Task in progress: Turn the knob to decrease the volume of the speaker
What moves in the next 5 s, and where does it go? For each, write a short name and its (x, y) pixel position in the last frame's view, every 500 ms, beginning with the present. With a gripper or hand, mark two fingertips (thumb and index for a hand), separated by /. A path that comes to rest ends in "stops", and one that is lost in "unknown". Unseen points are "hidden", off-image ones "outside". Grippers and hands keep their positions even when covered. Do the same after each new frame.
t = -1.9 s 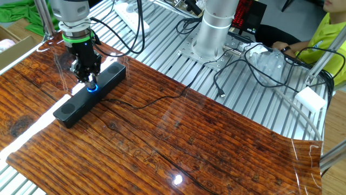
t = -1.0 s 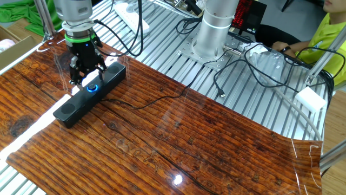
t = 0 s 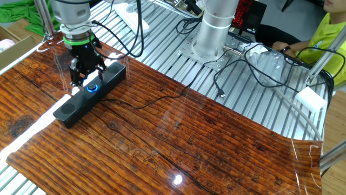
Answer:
gripper: (85, 91)/(102, 80) (86, 92)/(102, 80) (86, 92)/(102, 80) (88, 91)/(100, 82) (88, 91)/(100, 82) (88, 91)/(100, 82) (89, 89)/(97, 84) stops

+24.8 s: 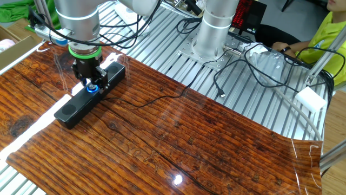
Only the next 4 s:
human hand on the left: outside outside (315, 2)/(310, 0) (283, 9)/(277, 8) (262, 15)/(254, 17) (261, 16)/(253, 18) stops
human hand with wristband on the right: (276, 44)/(272, 48) (276, 44)/(272, 48) (276, 44)/(272, 47) (279, 38)/(274, 41) (284, 35)/(277, 34) (289, 35)/(287, 31) (292, 35)/(295, 29) (290, 35)/(293, 30) (289, 36)/(292, 31)
gripper: (101, 91)/(89, 86) (101, 89)/(86, 84) (102, 82)/(89, 77) (119, 73)/(109, 68) (141, 69)/(133, 63) (152, 67)/(146, 62) (151, 67)/(150, 66) stops

